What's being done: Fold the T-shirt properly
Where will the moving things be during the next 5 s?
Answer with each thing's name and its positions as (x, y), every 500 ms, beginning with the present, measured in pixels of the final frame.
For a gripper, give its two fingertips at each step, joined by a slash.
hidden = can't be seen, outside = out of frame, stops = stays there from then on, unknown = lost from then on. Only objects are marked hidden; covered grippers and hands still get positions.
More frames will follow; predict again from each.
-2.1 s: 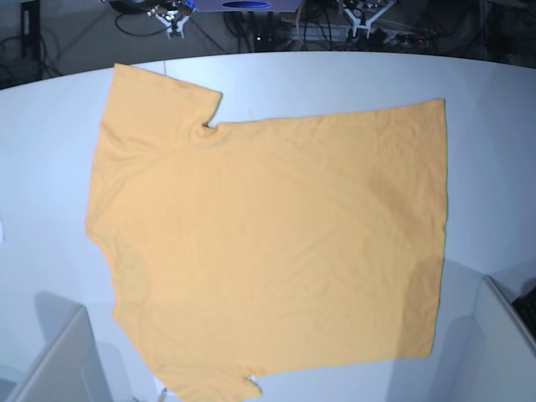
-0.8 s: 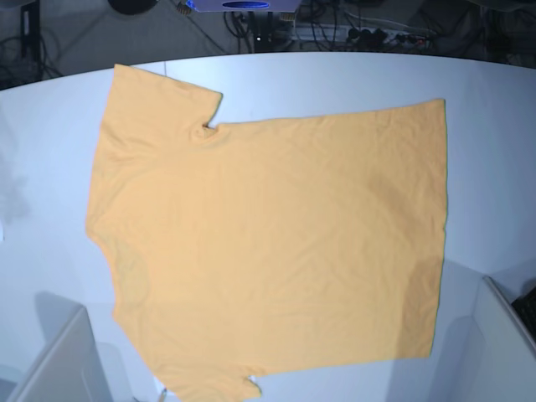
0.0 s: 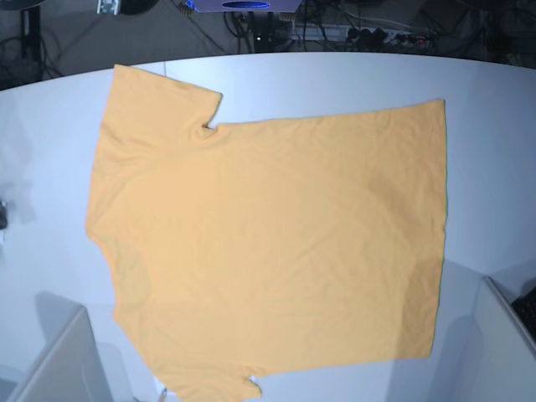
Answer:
orange T-shirt: (259, 235) (259, 235) (259, 235) (259, 235) (259, 235) (259, 235) (260, 236) (260, 236) (260, 235) (260, 232) (260, 222)
robot's left gripper: outside (464, 38)/(464, 38) (464, 54)/(464, 54) (478, 57)/(463, 59) (492, 80)/(479, 86) (492, 82)/(482, 88) (456, 95)/(447, 101) (443, 114)/(435, 120) (433, 117)/(433, 117) (437, 114)/(437, 114) (442, 95)/(442, 95)
robot's right gripper: (118, 3)/(118, 3) (82, 69)/(82, 69) (106, 118)/(93, 110) (91, 150)/(79, 132) (103, 139)/(92, 120) (120, 136)/(111, 122) (126, 121)/(126, 121) (126, 121)/(126, 121) (124, 121)/(123, 120) (117, 115)/(117, 114) (112, 108)/(112, 107)

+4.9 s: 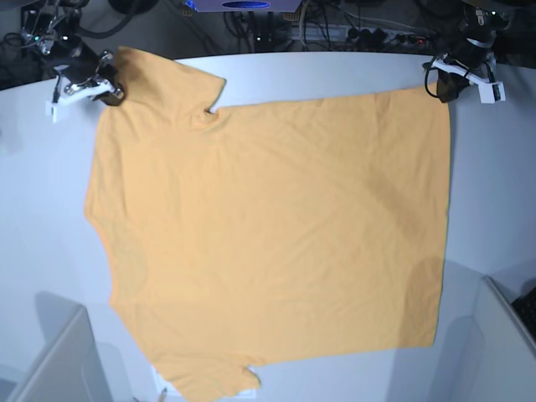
orange T-shirt: (260, 223) (260, 217) (261, 221) (265, 239) (271, 253) (271, 258) (271, 262) (272, 264) stops
robot's left gripper: (442, 100)/(441, 100) (445, 97)/(444, 97) (441, 121)/(440, 121) (453, 153)/(453, 153) (445, 170)/(444, 170) (452, 185)/(451, 185) (448, 208)/(448, 208) (448, 217)/(448, 217) (453, 225)/(453, 226) (448, 227)/(448, 227) (461, 228)/(445, 236)
robot's right gripper: (113, 107)/(113, 107) (111, 107)/(111, 106) (109, 152)/(109, 152) (111, 192)/(110, 192) (122, 227)/(121, 226) (126, 249)/(125, 248) (125, 257)/(124, 257) (122, 264)/(121, 263) (135, 273)/(135, 272) (129, 272)/(128, 271) (125, 272)/(115, 262)

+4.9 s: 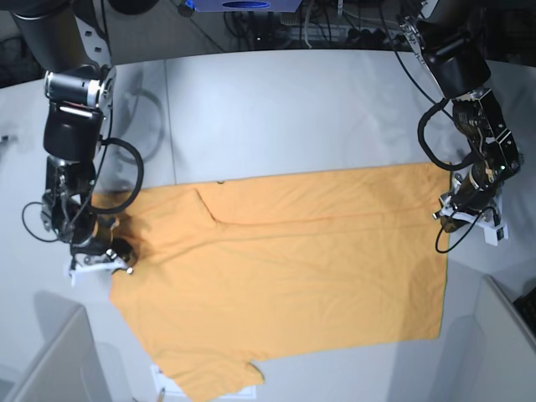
orange T-shirt: (271, 267) (271, 267) (271, 267) (271, 267) (271, 267) (271, 266) (271, 257) (270, 240) (270, 215) (272, 192) (273, 180)
robot's left gripper: (456, 225)/(444, 231) (498, 211)/(479, 222) (467, 150)/(455, 163) (457, 174)/(447, 188) (450, 182)/(441, 195) (446, 181)/(445, 182) (448, 175)/(447, 175) (452, 158)/(451, 159) (457, 134)/(456, 135) (467, 114)/(466, 114) (466, 98)/(465, 99)
robot's right gripper: (127, 269)/(118, 259) (78, 254)/(69, 241) (112, 186)/(103, 164) (95, 205)/(92, 182) (96, 220)/(92, 198) (96, 204)/(96, 203) (91, 192)/(91, 191) (87, 170)/(87, 169) (90, 135)/(90, 134) (95, 107)/(95, 106) (96, 91)/(96, 90)

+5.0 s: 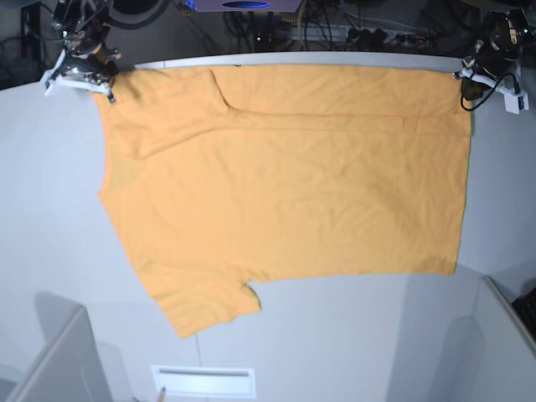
robot's left gripper: (466, 98)/(465, 99) (466, 98)/(464, 98) (526, 102)/(509, 112) (496, 159)/(490, 161) (490, 158)/(490, 158) (490, 150)/(490, 150) (507, 138)/(507, 138) (482, 138)/(481, 138) (481, 145)/(481, 145) (506, 125)/(506, 125) (505, 122)/(505, 123)
robot's right gripper: (96, 91)/(96, 90) (96, 90)/(95, 89) (89, 113)/(79, 92) (80, 215)/(65, 197) (125, 298)/(106, 288) (171, 304)/(141, 295) (156, 294)/(126, 288) (130, 317)/(100, 306) (136, 311)/(106, 300) (157, 290)/(126, 282) (156, 287)/(125, 280)

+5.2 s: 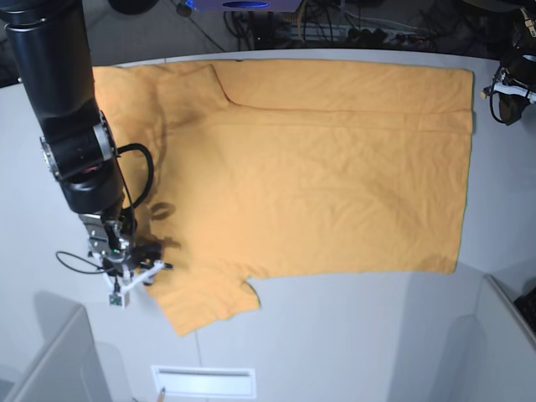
orange T-shirt: (273, 179) (273, 179) (273, 179) (273, 179) (272, 179) (272, 179) (273, 178) (273, 176) (274, 174) (275, 174) (275, 163)
robot's left gripper: (505, 123)/(505, 123) (507, 154)/(507, 154) (500, 222)/(472, 234) (468, 262)/(441, 271) (463, 259)/(435, 268) (447, 261)/(447, 261) (450, 260)/(449, 260) (457, 257)/(456, 257) (475, 241)/(474, 242) (480, 251)/(479, 251) (474, 225)/(473, 225)
robot's right gripper: (148, 285)/(132, 281) (153, 286)/(153, 286) (151, 290)/(151, 290) (144, 290)/(143, 290) (145, 290)/(144, 290) (145, 286)/(144, 286) (138, 295)/(137, 295) (138, 287)/(138, 287) (132, 280)/(132, 280) (131, 286)/(130, 285) (121, 263)/(121, 263)

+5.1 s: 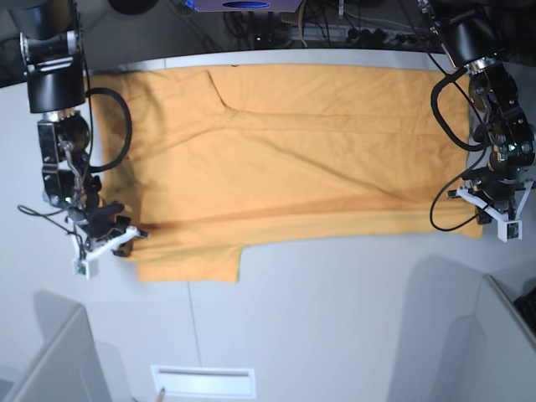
orange T-shirt: (275, 160) (275, 149) (273, 141) (274, 136) (274, 132) (275, 128) (276, 126) stops
robot's left gripper: (479, 221)/(478, 221) (479, 197)/(478, 197) (479, 183)/(478, 183) (475, 156)/(474, 156) (472, 135)/(471, 135) (471, 124)/(470, 124) (471, 124)/(470, 124) (471, 124)/(470, 124) (500, 124)/(469, 122) (472, 132)/(472, 132) (461, 139)/(461, 139)
robot's right gripper: (123, 259)/(122, 259) (110, 229)/(110, 229) (110, 213)/(110, 212) (114, 188)/(114, 188) (102, 164)/(101, 164) (103, 146)/(102, 146) (111, 143)/(110, 143) (109, 123)/(108, 123) (96, 135)/(80, 130) (115, 143)/(115, 143) (116, 151)/(116, 151)

